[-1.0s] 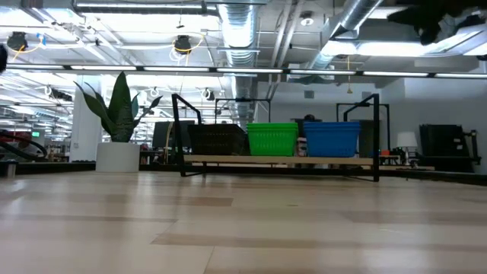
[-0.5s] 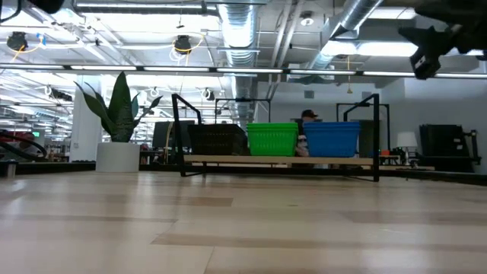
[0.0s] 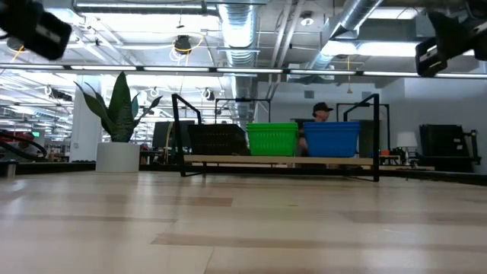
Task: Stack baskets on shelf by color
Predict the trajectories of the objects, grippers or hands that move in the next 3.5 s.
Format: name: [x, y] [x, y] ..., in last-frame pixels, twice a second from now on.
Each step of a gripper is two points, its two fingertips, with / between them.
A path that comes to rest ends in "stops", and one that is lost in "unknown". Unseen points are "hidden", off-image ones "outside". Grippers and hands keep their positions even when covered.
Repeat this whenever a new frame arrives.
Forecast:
robot's left gripper: outside [34, 6]/outside stops
robot's right gripper: outside/[425, 14] [474, 4]/[434, 26] [474, 28]/[436, 49] stops

